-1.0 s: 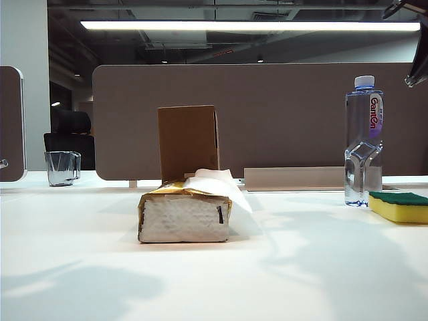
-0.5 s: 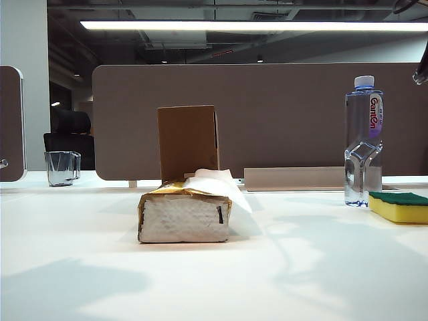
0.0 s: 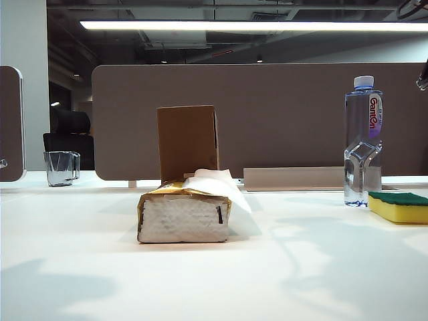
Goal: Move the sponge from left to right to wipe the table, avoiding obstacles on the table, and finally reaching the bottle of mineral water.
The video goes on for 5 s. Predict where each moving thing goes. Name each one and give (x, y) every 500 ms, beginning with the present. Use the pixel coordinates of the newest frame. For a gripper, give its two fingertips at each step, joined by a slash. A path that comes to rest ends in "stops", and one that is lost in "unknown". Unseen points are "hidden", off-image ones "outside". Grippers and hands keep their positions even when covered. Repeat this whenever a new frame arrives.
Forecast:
robot's left gripper: outside outside outside outside outside outside (18, 79)/(19, 78) outside outside outside outside
robot's right gripper: (421, 87)/(422, 87) (424, 80)/(425, 80) (423, 80)/(424, 80) (421, 78)/(422, 79) outside outside outside outside outside outside outside

